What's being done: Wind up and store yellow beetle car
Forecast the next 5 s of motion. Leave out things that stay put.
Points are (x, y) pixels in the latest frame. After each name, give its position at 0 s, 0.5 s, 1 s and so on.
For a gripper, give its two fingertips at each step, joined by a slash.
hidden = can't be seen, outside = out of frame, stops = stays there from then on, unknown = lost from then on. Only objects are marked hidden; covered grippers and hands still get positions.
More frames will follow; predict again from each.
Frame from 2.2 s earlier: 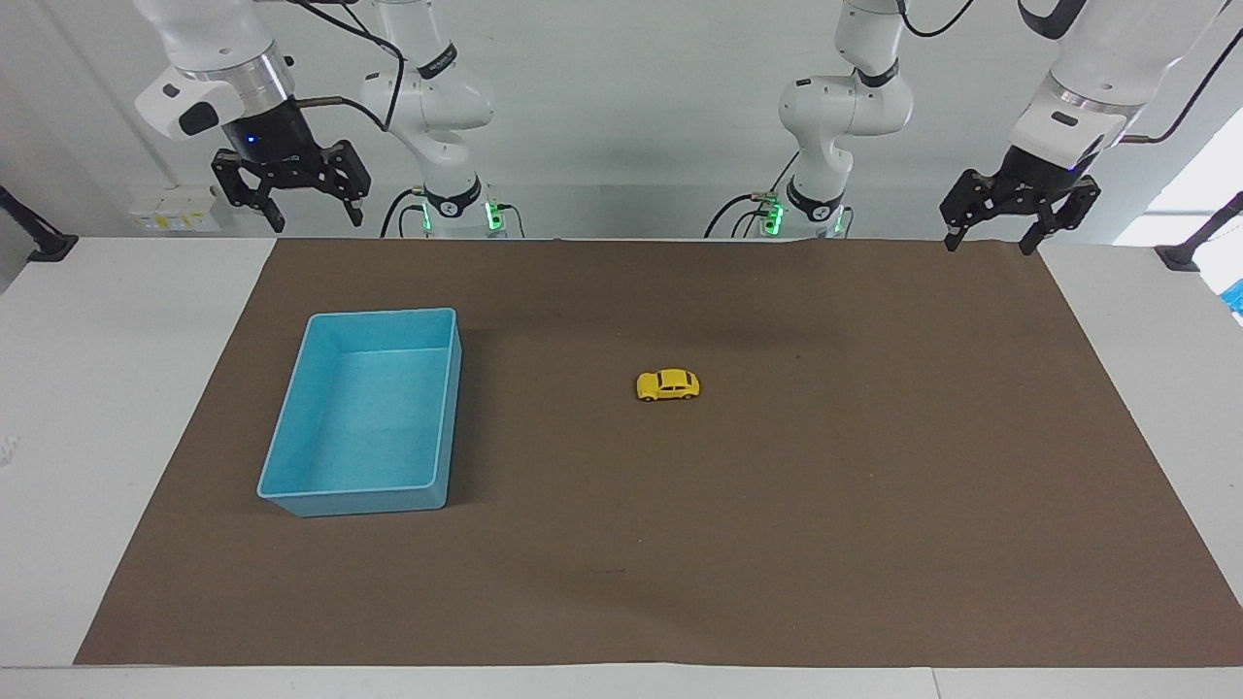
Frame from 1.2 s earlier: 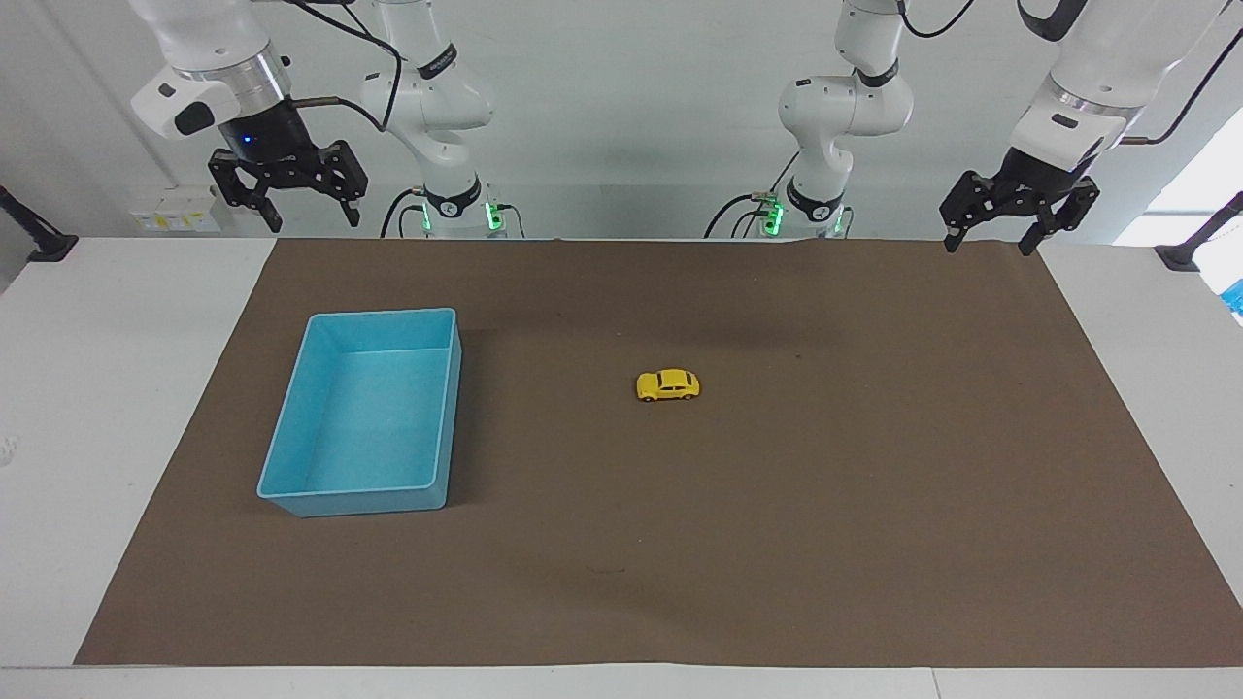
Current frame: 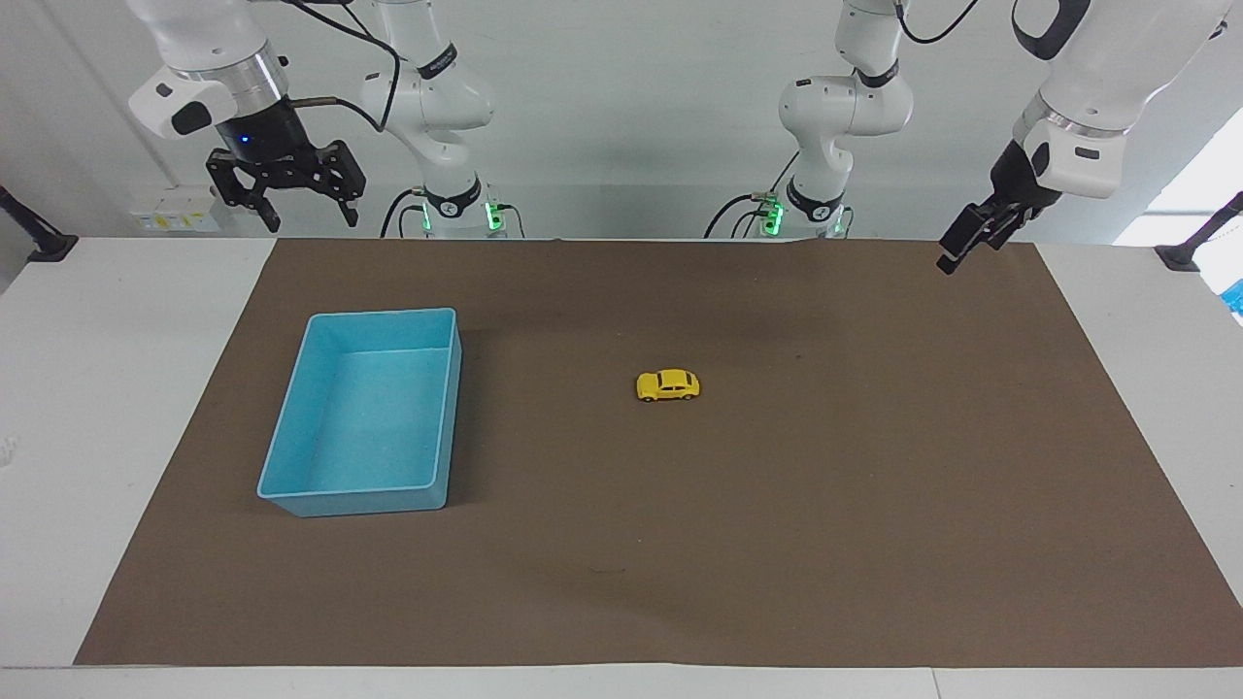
robot's left gripper: (949, 268)/(994, 245) (943, 284)/(959, 244) (897, 326)/(892, 279) (867, 352)/(856, 302) (806, 381)/(792, 331) (721, 402)/(712, 354) (689, 397)/(680, 352) (667, 405)/(657, 361) (666, 399)/(660, 373) (664, 396)/(662, 376) (673, 398)/(669, 378)

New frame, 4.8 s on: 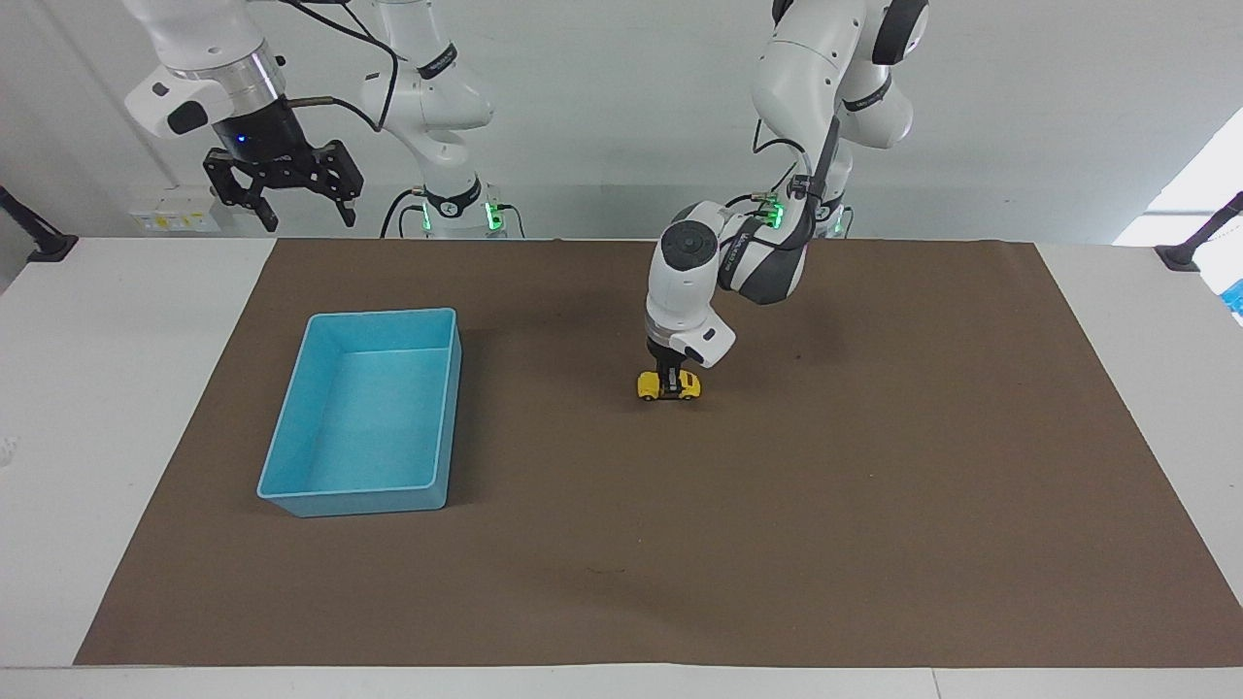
yellow beetle toy car: (668, 384) (689, 388) (711, 391) (713, 392) (640, 397) (533, 409) (493, 414) stops
robot's left gripper: (665, 396)/(662, 376) (693, 401)/(689, 381) (720, 403)/(713, 383) (733, 409)/(723, 376) (739, 378)/(725, 331) (741, 383)/(730, 335) (750, 387)/(744, 338) (787, 363)/(785, 318) (808, 347)/(825, 308) (847, 343)/(885, 315) (900, 315)/(952, 298)
robot's right gripper: (275, 226)/(348, 221) (275, 226)/(348, 221) (275, 226)/(348, 221) (274, 226)/(347, 221) (274, 226)/(346, 222) (275, 224)/(348, 219) (268, 226)/(342, 222) (280, 227)/(354, 220) (314, 229)/(388, 209) (347, 223)/(415, 195) (395, 222)/(443, 182)

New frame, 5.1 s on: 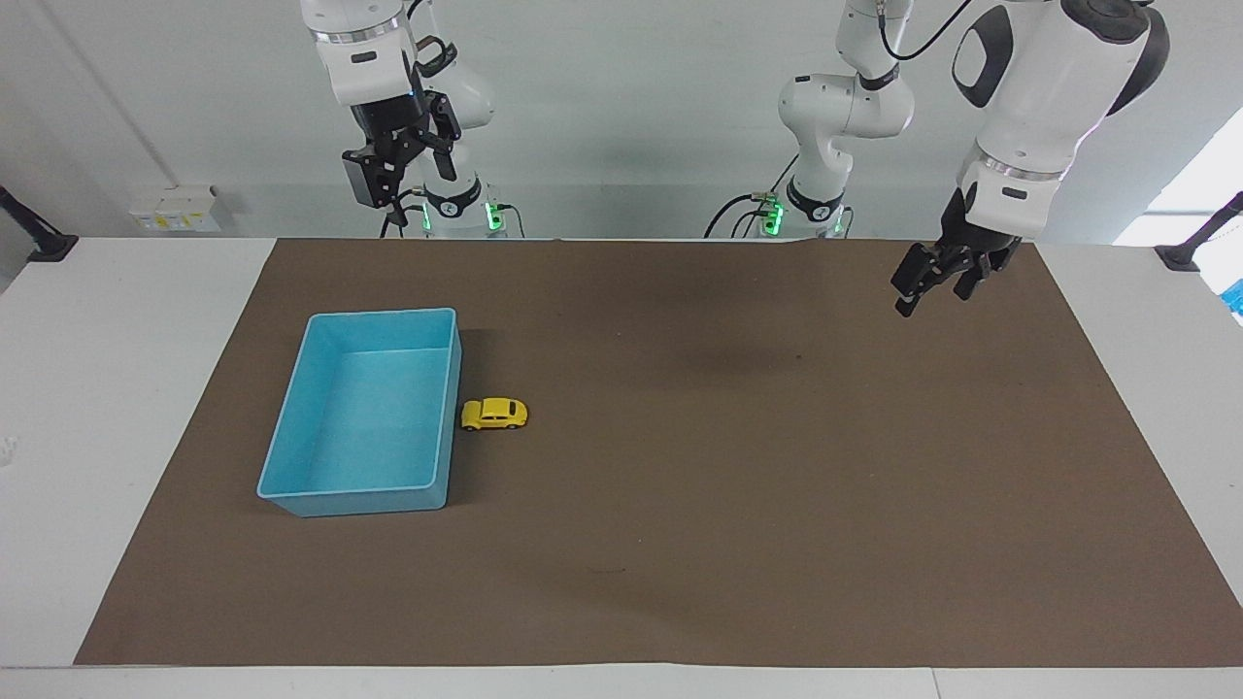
robot's left gripper: (907, 311)/(961, 295) (948, 293)/(1011, 288) (976, 275)/(1046, 279) (965, 251)/(1037, 258) stops
robot's right gripper: (401, 222)/(446, 180) (417, 233)/(443, 185) (440, 252)/(455, 201) (455, 290)/(463, 237) (463, 304)/(469, 252) (473, 328)/(478, 277) (476, 352)/(481, 303) (473, 372)/(479, 324) (483, 400)/(488, 353) (487, 413)/(492, 367) (495, 426)/(498, 381)

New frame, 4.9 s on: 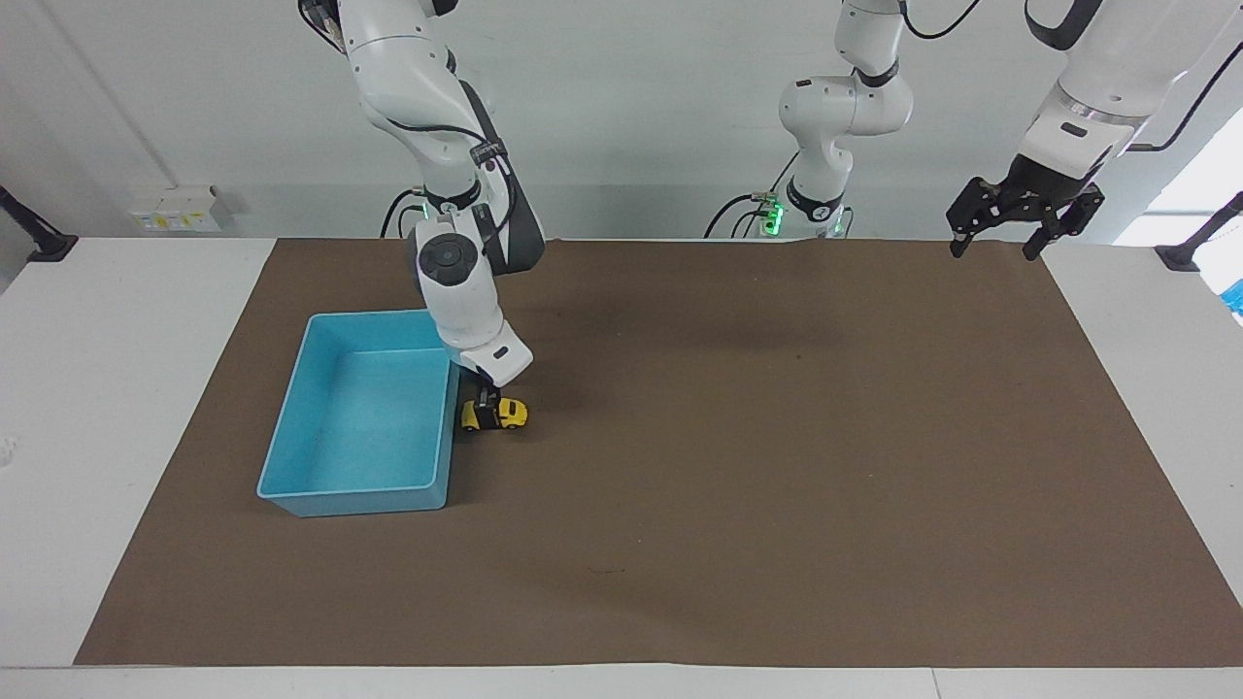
yellow beetle toy car: (493, 414) (493, 414) (494, 408) (501, 411) (503, 405) (498, 396) (475, 383) (430, 381) (402, 382) (387, 379) (379, 381)
robot's right gripper: (495, 426)/(498, 381) (495, 427)/(499, 384) (496, 420)/(497, 398) (502, 424)/(503, 402) (509, 419)/(509, 397) (503, 408)/(503, 385) (487, 397)/(489, 373) (434, 392)/(435, 368) (403, 395)/(404, 370) (390, 392)/(392, 367) (380, 395)/(383, 372)

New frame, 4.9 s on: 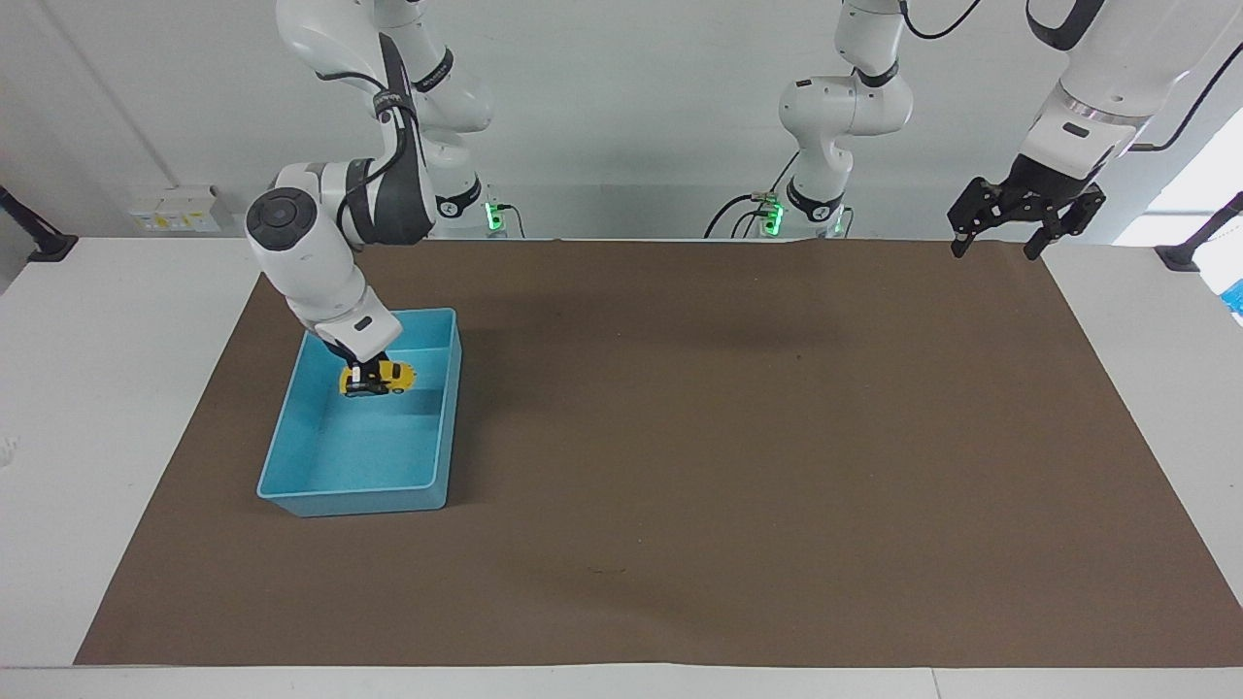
yellow beetle toy car: (377, 379) (385, 388) (386, 394) (383, 400) (387, 404) stops
robot's right gripper: (380, 391)/(382, 367) (387, 400)/(389, 377) (389, 406)/(391, 383) (387, 412)/(388, 390) (389, 415)/(390, 392) (391, 416)/(392, 394) (389, 423)/(391, 382) (388, 425)/(391, 379) (385, 426)/(388, 380) (380, 421)/(382, 373) (380, 417)/(382, 368)

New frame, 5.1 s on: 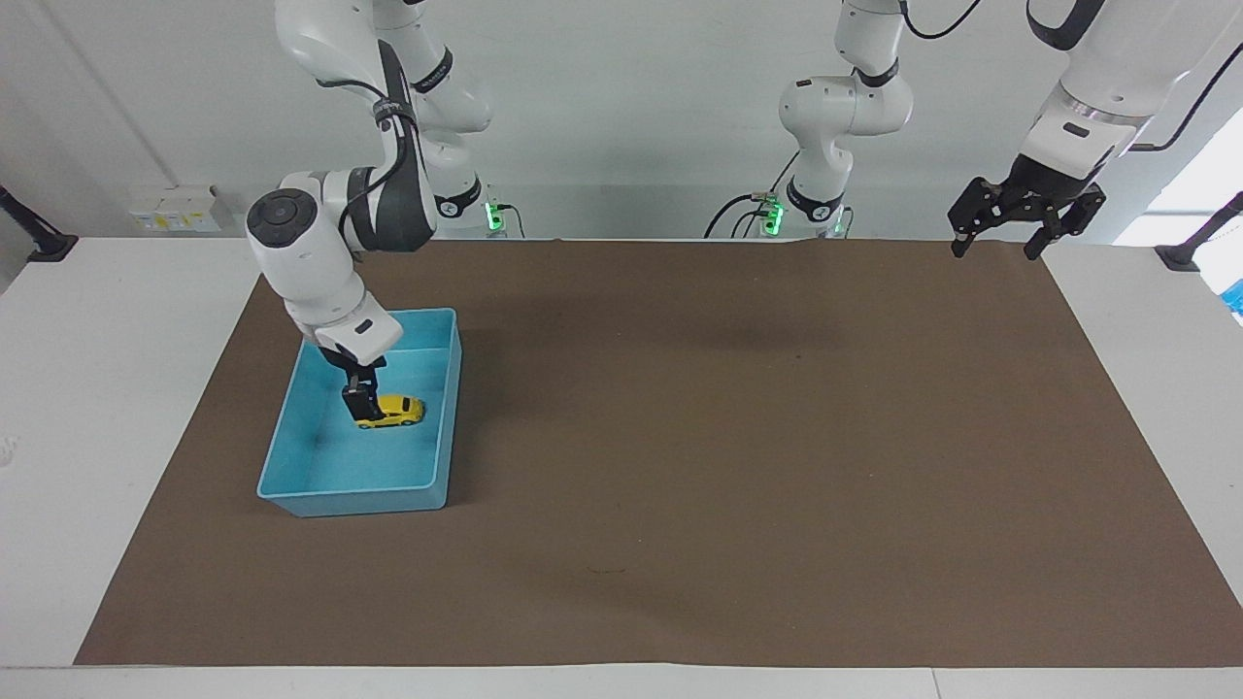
robot's right gripper: (376, 416)/(378, 368) (359, 402)/(363, 352) (353, 396)/(363, 346) (353, 371)/(364, 323) (337, 351)/(352, 304) (326, 338)/(359, 290) (305, 309)/(361, 267) (293, 296)/(364, 267) (288, 262)/(363, 251) (296, 250)/(368, 244) (291, 248)/(363, 243)

